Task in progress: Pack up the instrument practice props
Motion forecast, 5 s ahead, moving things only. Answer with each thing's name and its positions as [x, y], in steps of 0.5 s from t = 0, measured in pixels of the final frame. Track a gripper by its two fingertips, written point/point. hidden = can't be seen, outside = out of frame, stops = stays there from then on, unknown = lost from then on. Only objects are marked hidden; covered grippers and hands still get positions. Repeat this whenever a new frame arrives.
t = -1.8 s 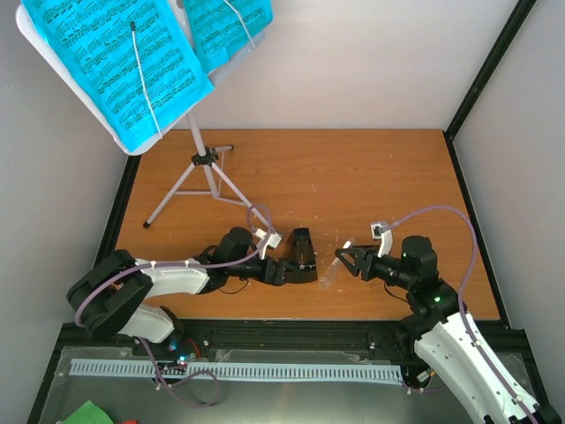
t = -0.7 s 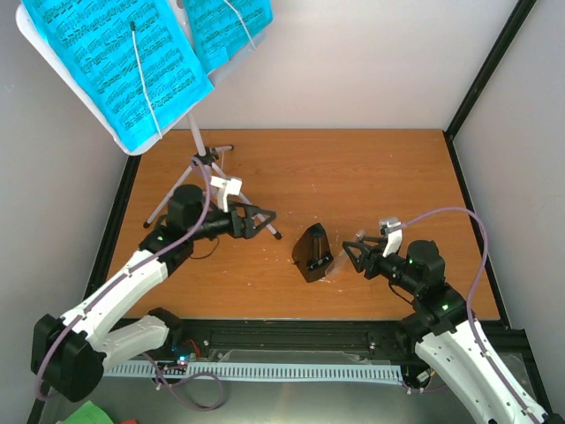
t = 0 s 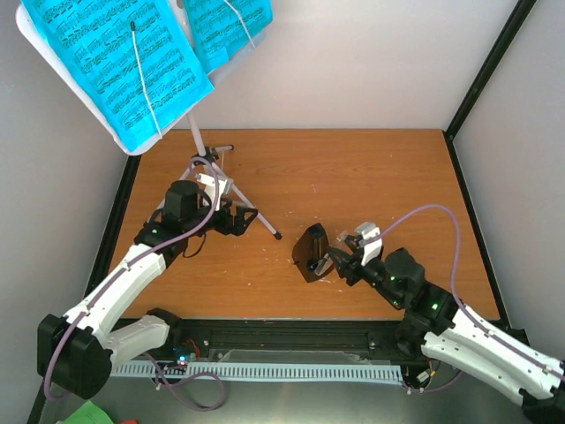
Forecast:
clear plastic metronome cover: [330, 254] [325, 253] [325, 256] [325, 254] [324, 254] [322, 255] [320, 256] stops
robot's left gripper: [231, 202]/[256, 212] [228, 193]/[255, 204] [238, 183]/[263, 196] [243, 186]/[266, 199] [244, 187]/[266, 199] [244, 187]/[266, 199] [244, 188]/[267, 200] stops
robot's right gripper: [328, 246]/[343, 237] [321, 246]/[337, 236] [321, 249]/[337, 240] [324, 247]/[340, 239] [318, 249]/[335, 240] [317, 248]/[334, 240] [315, 249]/[332, 241] [316, 251]/[334, 245] [314, 250]/[333, 244] stops

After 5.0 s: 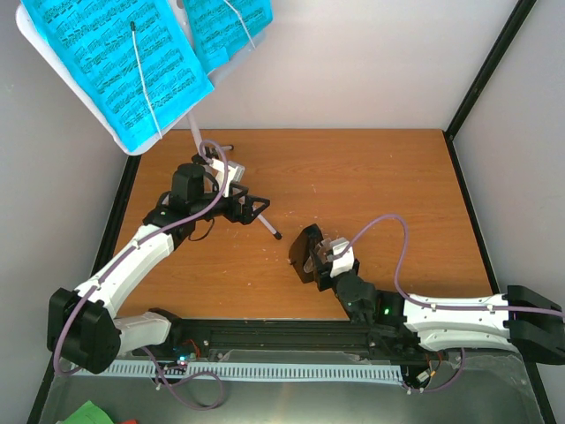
black metronome: [309, 254] [309, 254] [308, 254] [307, 255] [305, 257] [304, 259] [304, 260] [304, 260] [304, 261] [305, 261] [309, 265]
robot's left gripper: [247, 190]/[268, 202] [248, 191]/[269, 203] [256, 197]/[273, 210] [274, 211]/[285, 223] [295, 227]/[300, 235] [299, 228]/[304, 236] [290, 208]/[300, 228] [303, 227]/[315, 252] [306, 234]/[318, 254] [305, 233]/[315, 248] [300, 244]/[317, 265]
robot's right gripper: [312, 249]/[330, 242] [311, 250]/[329, 243] [309, 250]/[327, 243] [307, 249]/[324, 242] [302, 251]/[321, 242] [299, 261]/[322, 247] [308, 259]/[339, 240] [334, 215]/[369, 209] [339, 234]/[372, 233] [341, 236]/[373, 236] [339, 247]/[369, 247]

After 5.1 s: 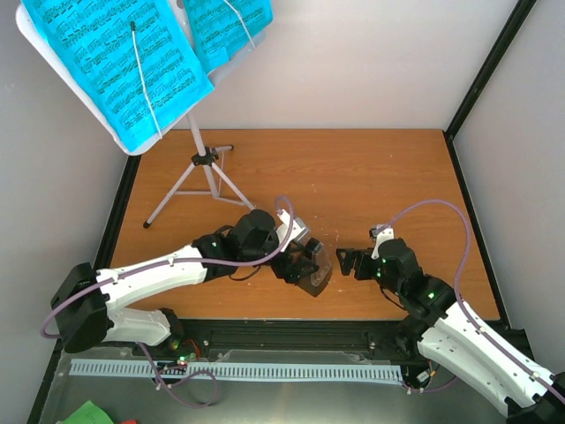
black metronome: [312, 268] [311, 270] [311, 273] [301, 269] [302, 270] [303, 272] [293, 260] [286, 249] [289, 248] stops
clear plastic metronome cover: [320, 265] [321, 267] [322, 268] [313, 263] [313, 265] [314, 265] [303, 249] [296, 235] [299, 233] [301, 235] [302, 237]
robot's left gripper: [303, 249]/[318, 269] [298, 254]/[309, 280] [302, 242]/[309, 270] [295, 236]/[307, 264] [303, 246]/[310, 271] [304, 249]/[310, 269] [293, 238]/[304, 255] [278, 225]/[291, 236] [283, 224]/[295, 235] [287, 225]/[298, 237] [290, 227]/[299, 240]
robot's right gripper: [338, 250]/[368, 250] [342, 262]/[370, 268] [334, 269]/[356, 275] [318, 252]/[344, 255] [328, 251]/[356, 253] [329, 253]/[358, 255] [329, 254]/[356, 255] [312, 266]/[334, 258] [299, 280]/[324, 265] [297, 282]/[321, 264] [294, 279]/[319, 261]

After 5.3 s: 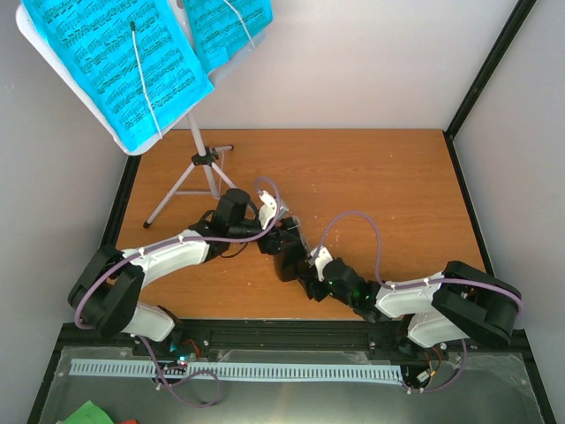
black metronome: [292, 250] [291, 253] [292, 256] [290, 256] [280, 258] [280, 261] [281, 263] [279, 266] [308, 259] [343, 231] [355, 206]
clear plastic metronome cover: [302, 238] [304, 246] [303, 248] [301, 249] [290, 252] [289, 256] [288, 259] [285, 262] [313, 256] [344, 226] [357, 200]
robot's left gripper: [292, 227]/[299, 242] [290, 229]/[299, 249] [262, 212]/[281, 229] [213, 190]/[236, 193] [197, 184]/[225, 192] [192, 187]/[222, 195] [193, 188]/[223, 196] [194, 188]/[224, 197] [195, 190]/[225, 196] [203, 199]/[225, 193] [213, 197]/[228, 187]
robot's right gripper: [297, 276]/[314, 263] [300, 269]/[326, 254] [333, 249]/[357, 248] [304, 269]/[323, 260] [293, 265]/[315, 246] [266, 242]/[281, 216] [273, 263]/[283, 244] [271, 265]/[283, 246] [302, 253]/[321, 241] [337, 215]/[359, 215] [350, 189]/[375, 193]

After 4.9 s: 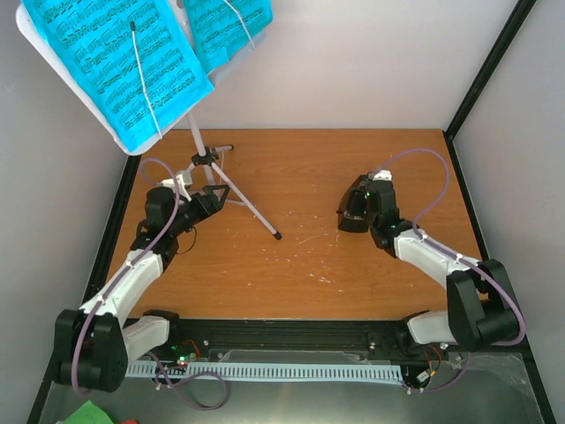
white tripod music stand: [177, 113] [177, 113] [177, 113] [177, 114] [205, 123] [235, 120] [237, 120] [237, 120] [238, 120] [251, 122] [265, 124]
blue music sheet: [122, 62] [122, 62] [122, 62] [123, 62] [142, 65] [174, 59] [175, 59] [174, 59] [175, 58] [188, 56] [202, 53]
blue music sheet: [224, 27] [224, 27] [224, 27] [225, 28] [266, 38] [301, 43] [303, 43] [302, 43] [303, 45] [315, 50] [328, 55]
robot's left gripper: [212, 197]/[228, 187] [224, 195]/[237, 189] [232, 188]/[241, 184] [237, 187]/[240, 185] [251, 206]/[254, 206] [263, 207]/[269, 210] [219, 174]/[240, 185] [174, 174]/[205, 176] [166, 173]/[199, 175] [154, 173]/[189, 172] [149, 173]/[186, 171]
robot's right gripper: [350, 191]/[373, 194] [347, 183]/[379, 187] [351, 177]/[384, 182] [357, 178]/[390, 185] [365, 175]/[399, 183] [342, 184]/[370, 182] [282, 171]/[301, 156] [236, 150]/[249, 136] [231, 149]/[235, 144] [251, 156]/[257, 153] [255, 144]/[272, 139]

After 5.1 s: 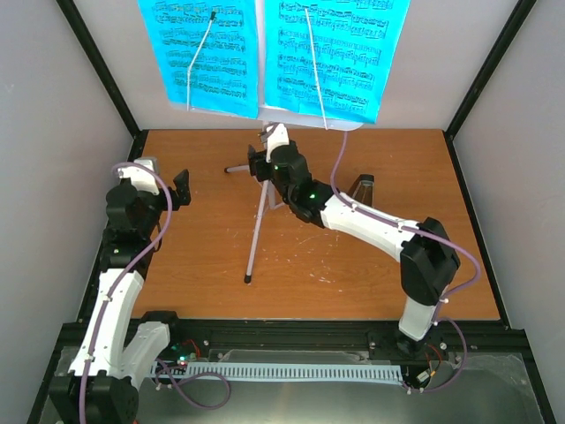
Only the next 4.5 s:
robot's left gripper: [149, 173]/[185, 171] [150, 173]/[185, 171] [146, 146]/[181, 148] [204, 130]/[228, 138] [228, 110]/[246, 126] [271, 112]/[287, 128] [274, 101]/[289, 118] [298, 82]/[311, 95] [303, 66]/[316, 76] [309, 57]/[319, 63]
robot's right gripper: [249, 147]/[276, 140] [271, 190]/[303, 173] [341, 169]/[375, 164] [390, 136]/[424, 138] [387, 108]/[399, 104] [378, 104]/[383, 102] [373, 99]/[377, 97] [360, 87]/[364, 84] [352, 70]/[358, 67] [352, 60]/[356, 58]

